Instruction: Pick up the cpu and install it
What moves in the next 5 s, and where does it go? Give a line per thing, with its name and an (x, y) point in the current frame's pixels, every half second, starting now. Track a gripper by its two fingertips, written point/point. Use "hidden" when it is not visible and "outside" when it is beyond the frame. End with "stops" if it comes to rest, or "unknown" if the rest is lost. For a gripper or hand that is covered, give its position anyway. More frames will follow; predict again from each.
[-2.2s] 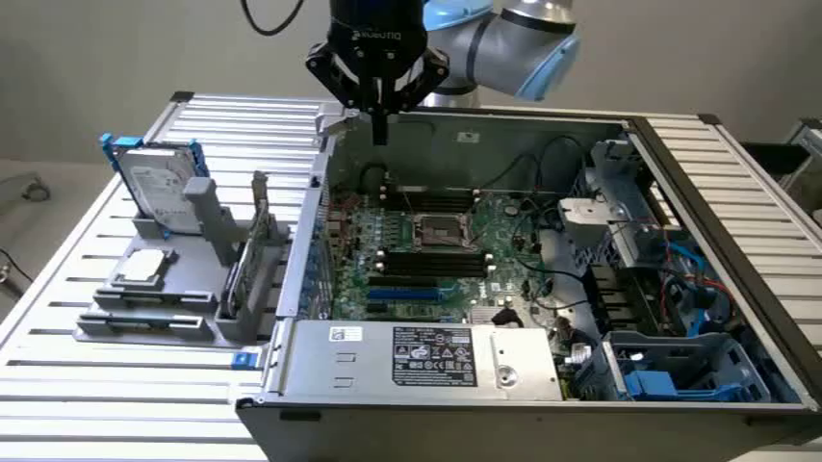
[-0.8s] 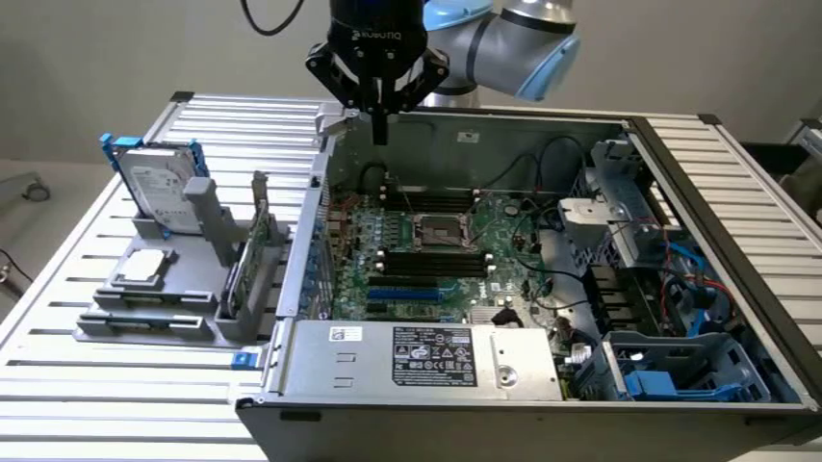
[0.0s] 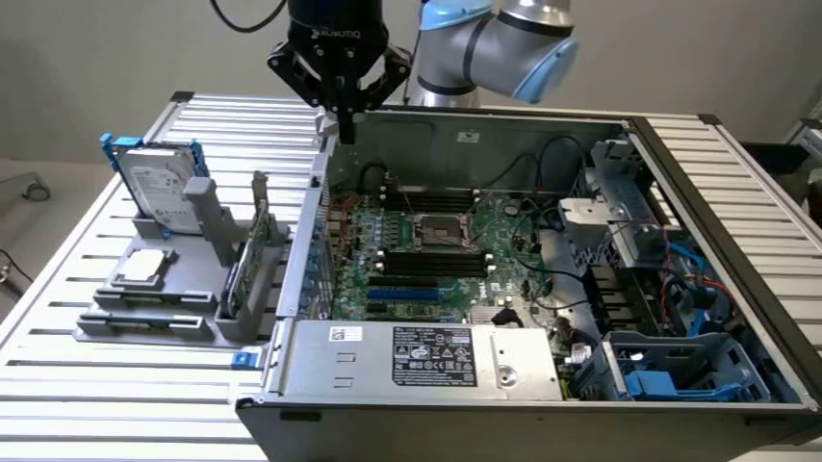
gripper: (349, 142)/(349, 141) (327, 141)/(327, 141) (306, 142)/(305, 142) (284, 144)/(283, 144) (261, 147)/(261, 147) (239, 149)/(239, 149) (217, 152)/(217, 152) (197, 155)/(196, 155) (177, 158)/(176, 158) (157, 161)/(157, 161) (139, 164)/(138, 164)

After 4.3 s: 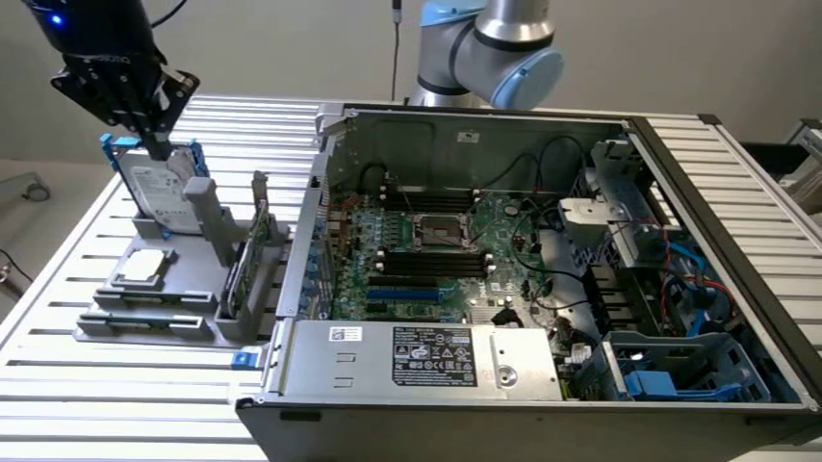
gripper: (165, 160)/(165, 159) (146, 163)/(145, 163) (128, 166)/(127, 166) (113, 170)/(112, 170) (107, 172)/(106, 172) (103, 176)/(102, 176) (104, 176)/(103, 176) (112, 177)/(96, 176) (125, 181)/(88, 181) (130, 186)/(90, 186) (133, 192)/(94, 191)

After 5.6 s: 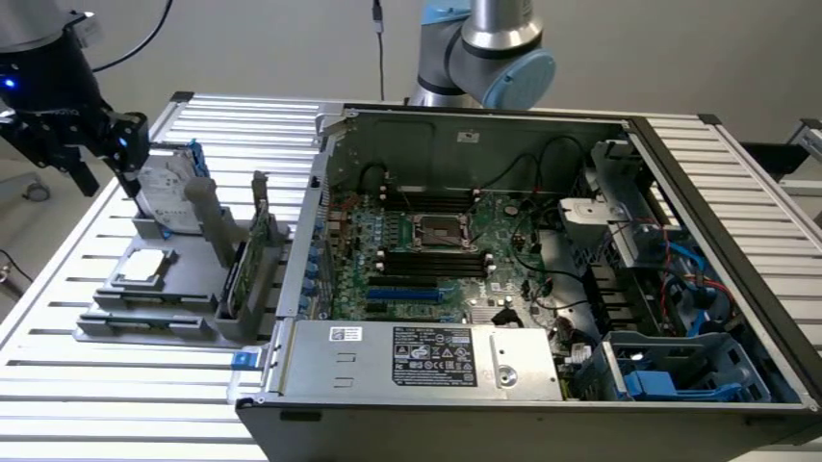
gripper: (135, 196)/(96, 195) (135, 196)/(95, 196) (134, 196)/(95, 196) (135, 198)/(96, 197) (138, 204)/(100, 203) (141, 211)/(103, 210) (142, 217)/(104, 216) (141, 222)/(103, 221) (144, 229)/(106, 228) (146, 237)/(108, 236) (147, 242)/(109, 240)

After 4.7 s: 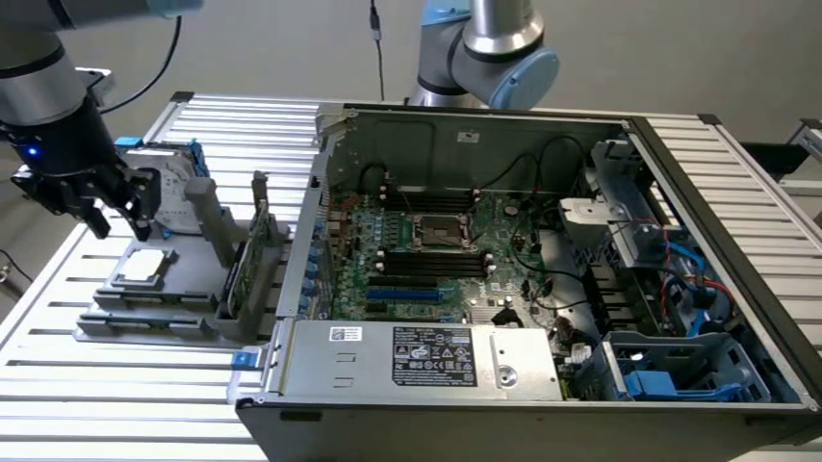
gripper: (146, 239)/(109, 238) (148, 243)/(110, 242) (150, 247)/(113, 245) (153, 250)/(115, 249) (156, 252)/(113, 251) (156, 255)/(114, 254) (158, 259)/(117, 257) (159, 261)/(118, 260) (161, 264)/(120, 262) stops

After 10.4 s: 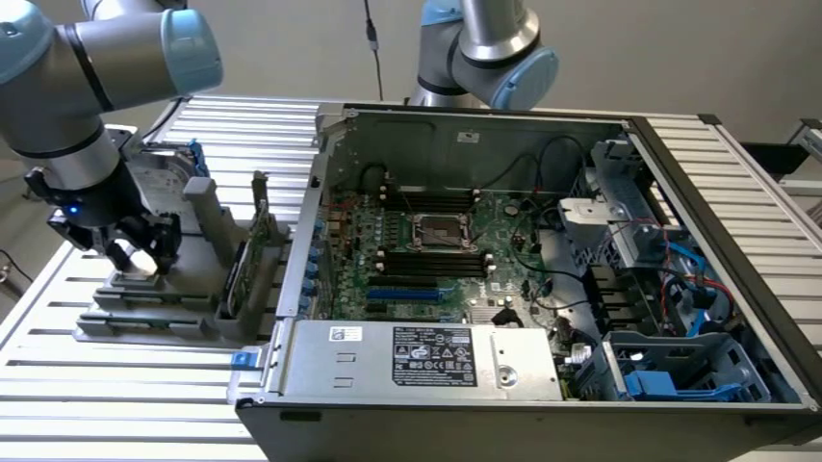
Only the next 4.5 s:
square silver CPU: (141, 264) (141, 264) (141, 264) (141, 264) (141, 264) (140, 261) (137, 255) (132, 248) (126, 235) (119, 223)
gripper: (167, 270)/(127, 268) (167, 271)/(127, 268) (166, 271)/(127, 269) (164, 271)/(130, 269) (164, 271)/(129, 269) (162, 269)/(128, 267) (160, 266)/(125, 263) (156, 259)/(120, 257) (150, 249)/(113, 246) (143, 235)/(106, 233)

